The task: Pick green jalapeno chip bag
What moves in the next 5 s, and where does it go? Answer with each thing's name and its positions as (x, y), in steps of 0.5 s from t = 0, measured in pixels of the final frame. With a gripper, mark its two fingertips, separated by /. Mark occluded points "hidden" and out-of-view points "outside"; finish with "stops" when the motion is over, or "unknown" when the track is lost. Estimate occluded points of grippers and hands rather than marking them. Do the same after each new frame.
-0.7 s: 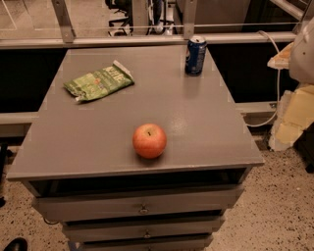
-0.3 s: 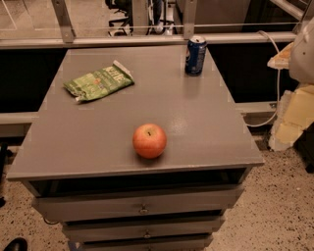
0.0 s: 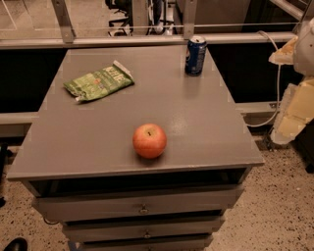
robot gripper: (277, 141)/(270, 60) (227, 134)/(226, 62) (195, 125)/(199, 58) (176, 119)/(186, 56) (166, 120)/(182, 63) (138, 102)/(161, 57) (118, 83)/(144, 50) (104, 79)/(121, 58) (99, 85)/(115, 64) (99, 90)/(114, 68) (103, 87)/(112, 73)

